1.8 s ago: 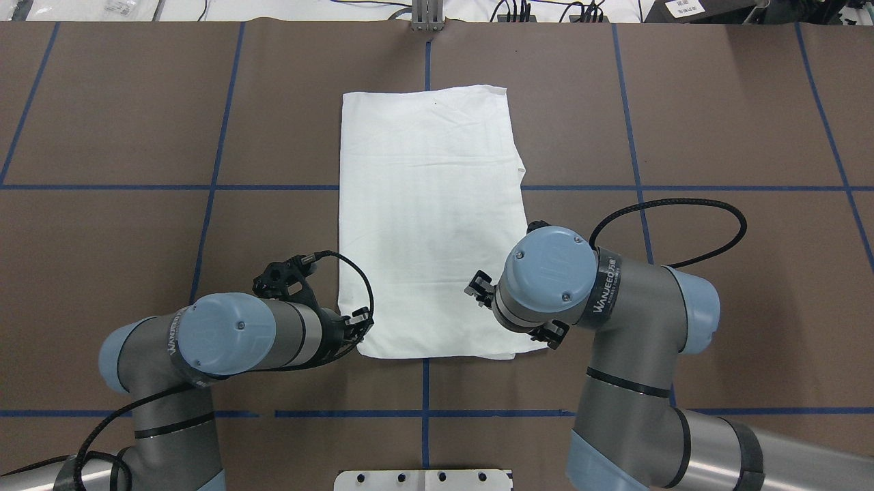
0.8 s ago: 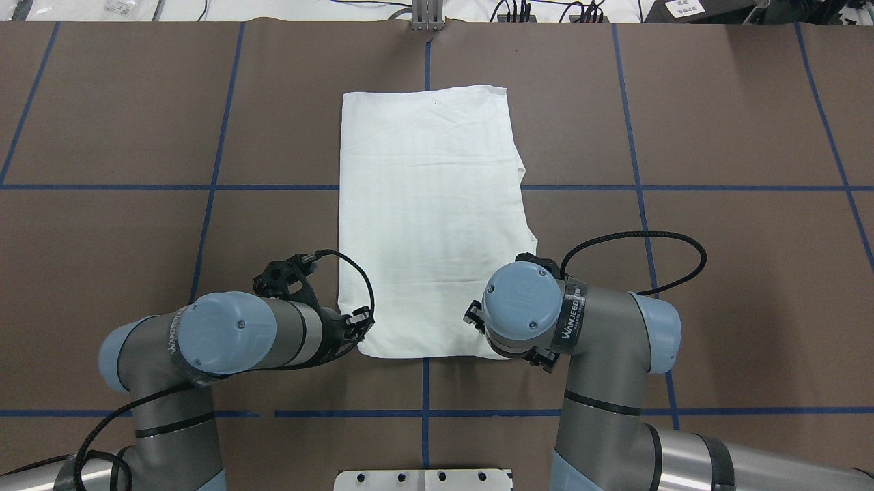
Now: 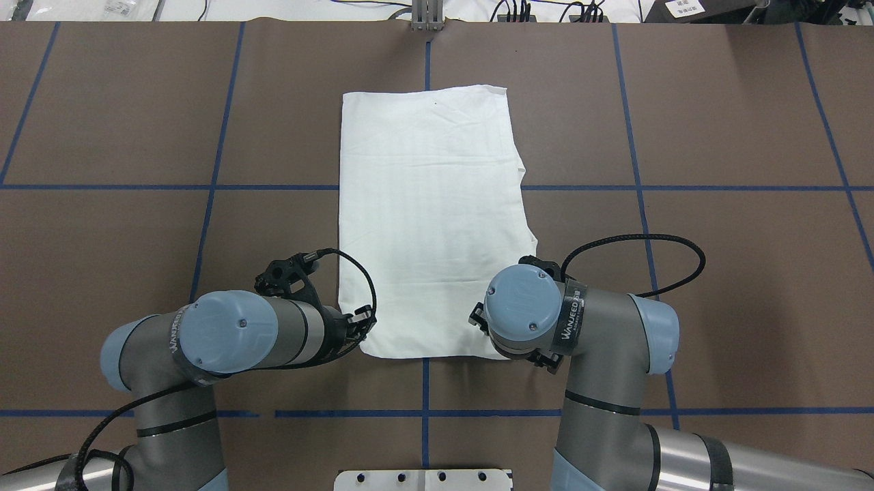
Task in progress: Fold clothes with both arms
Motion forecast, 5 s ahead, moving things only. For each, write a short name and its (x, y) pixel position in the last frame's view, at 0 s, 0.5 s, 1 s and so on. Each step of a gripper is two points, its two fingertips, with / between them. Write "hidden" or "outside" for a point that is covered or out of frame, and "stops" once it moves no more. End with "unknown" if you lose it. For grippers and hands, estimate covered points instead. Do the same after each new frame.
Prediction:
white cloth garment: (432, 225) (432, 225) (432, 225) (432, 225) (433, 228) (436, 239) (436, 278) (427, 304) (428, 273) (427, 258) (427, 247)
robot's left gripper: (361, 332)/(362, 331) (361, 331)/(361, 331) (360, 331)/(361, 330) (360, 331)/(361, 331) (359, 331)/(360, 331) (357, 337)/(358, 336) (332, 408)/(333, 408) (340, 400)/(341, 400) (352, 268)/(353, 267) (355, 208)/(355, 207) (354, 190)/(355, 190)
robot's right gripper: (492, 332)/(536, 359) (497, 337)/(529, 356) (497, 338)/(521, 352) (499, 344)/(504, 347) (492, 341)/(495, 343) (492, 345)/(495, 347) (484, 407)/(488, 408) (483, 386)/(487, 388) (495, 280)/(499, 282) (486, 218)/(489, 219) (479, 192)/(481, 194)

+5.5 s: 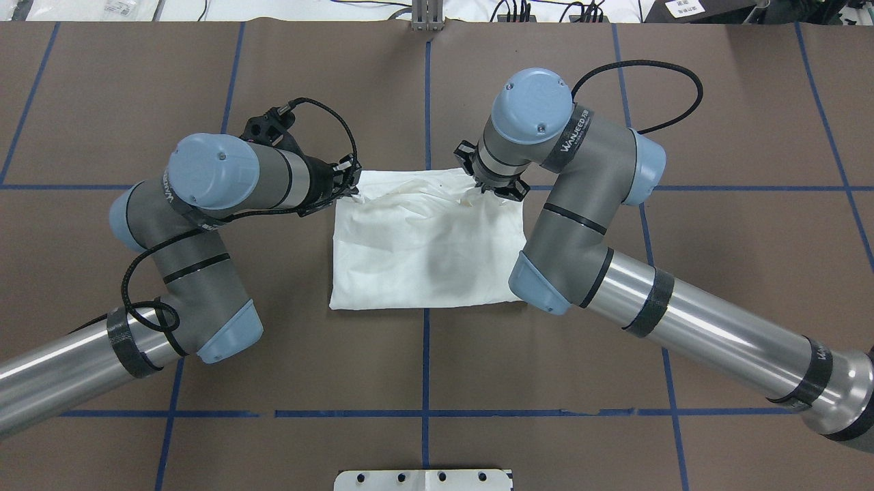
robot's left gripper: (353, 187)/(354, 187) (329, 171)/(351, 152) (276, 148)/(317, 121) (203, 124)/(249, 106) (184, 117)/(230, 101) (182, 119)/(228, 103) (179, 117)/(225, 101) (130, 77)/(179, 70) outside/(19, 5) outside outside
robot's right gripper: (481, 183)/(485, 186) (479, 163)/(506, 183) (460, 157)/(503, 186) (423, 212)/(472, 229) (405, 225)/(454, 232) (409, 186)/(455, 189) (410, 148)/(456, 151) (488, 77)/(537, 77) (739, 55)/(790, 49) (860, 97)/outside outside

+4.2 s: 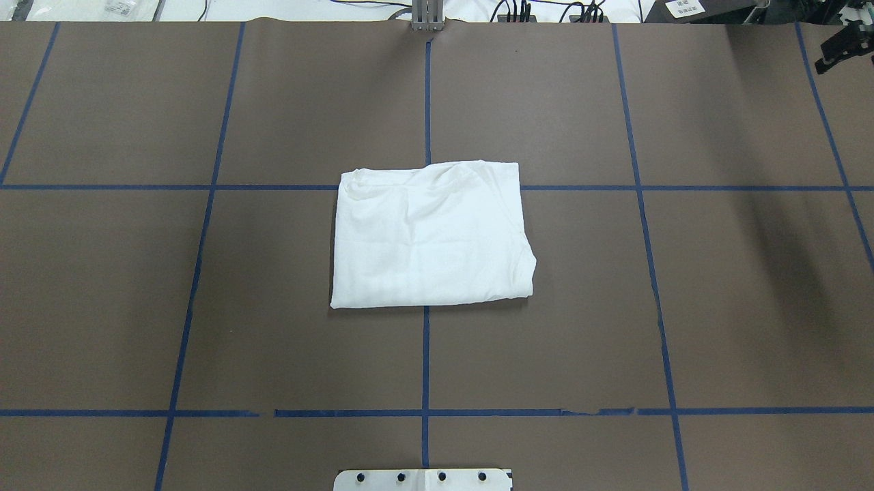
robot's right gripper: (823, 73)/outside outside outside outside outside outside outside stops

